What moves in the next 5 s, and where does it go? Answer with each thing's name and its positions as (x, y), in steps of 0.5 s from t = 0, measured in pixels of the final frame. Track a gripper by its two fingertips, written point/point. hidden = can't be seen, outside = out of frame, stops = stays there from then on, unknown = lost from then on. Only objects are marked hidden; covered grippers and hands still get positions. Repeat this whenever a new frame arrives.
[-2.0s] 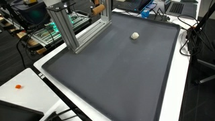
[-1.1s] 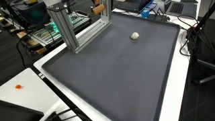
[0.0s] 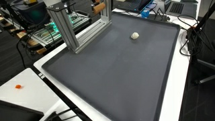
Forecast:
wooden roller with handle: (98, 7) (108, 4) (118, 2) (126, 11) (134, 19) (135, 22) (136, 25) (137, 28) (135, 29) (135, 30) (134, 31)
black robot gripper: outside outside outside outside (129, 6)/(133, 3) (130, 10)/(134, 7) (132, 15)/(135, 11) (133, 18)/(136, 15) (132, 19)/(135, 16) (131, 20)/(135, 17) (130, 20)/(134, 17)

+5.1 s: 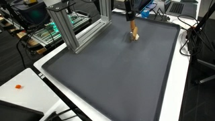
wooden roller with handle: (134, 31) (131, 31) (133, 31) (135, 31) (137, 31) (139, 32) (136, 32) (132, 32) (128, 33) (128, 33) (131, 32)
black robot gripper: (130, 20)/(134, 17) (128, 21)/(131, 18) (130, 21)/(133, 18) (132, 21)/(135, 17) (134, 21)/(136, 18) (136, 22)/(138, 19) (133, 22)/(136, 19) (129, 22)/(132, 19) (126, 23)/(129, 20) (127, 23)/(129, 20) (130, 23)/(131, 19)

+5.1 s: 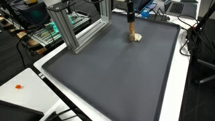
wooden roller with handle: (132, 32) (134, 32) (134, 32) (135, 32) (136, 32) (140, 32) (141, 32) (140, 32) (137, 32) (134, 32) (134, 32)
black robot gripper: (131, 22)/(132, 19) (133, 22)/(133, 18) (133, 22)/(134, 18) (134, 22)/(134, 18) (135, 22)/(136, 18) (138, 22)/(139, 18) (139, 22)/(140, 18) (138, 21)/(139, 18) (136, 21)/(137, 18) (133, 21)/(134, 18) (133, 22)/(134, 18)

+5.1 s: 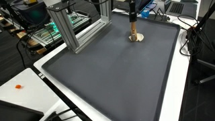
wooden roller with handle: (134, 32) (135, 32) (138, 32) (141, 32) (143, 33) (143, 33) (142, 33) (140, 33) (136, 33) (132, 33) (130, 33)
black robot gripper: (133, 22)/(134, 18) (134, 22)/(135, 19) (136, 22)/(137, 19) (138, 23)/(139, 19) (140, 23)/(141, 20) (139, 23)/(141, 20) (138, 23)/(140, 20) (136, 23)/(138, 20) (131, 23)/(134, 19) (127, 23)/(130, 19) (126, 23)/(129, 19)

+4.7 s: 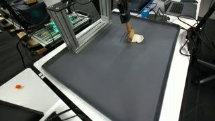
wooden roller with handle: (130, 33) (130, 33) (131, 33) (133, 34) (135, 34) (137, 34) (138, 34) (140, 34) stops
black robot gripper: (126, 23)/(129, 19) (126, 23)/(129, 19) (127, 23)/(131, 19) (128, 23)/(133, 19) (129, 24)/(134, 20) (130, 25)/(135, 20) (132, 25)/(136, 21) (134, 25)/(137, 21) (135, 25)/(138, 21) stops

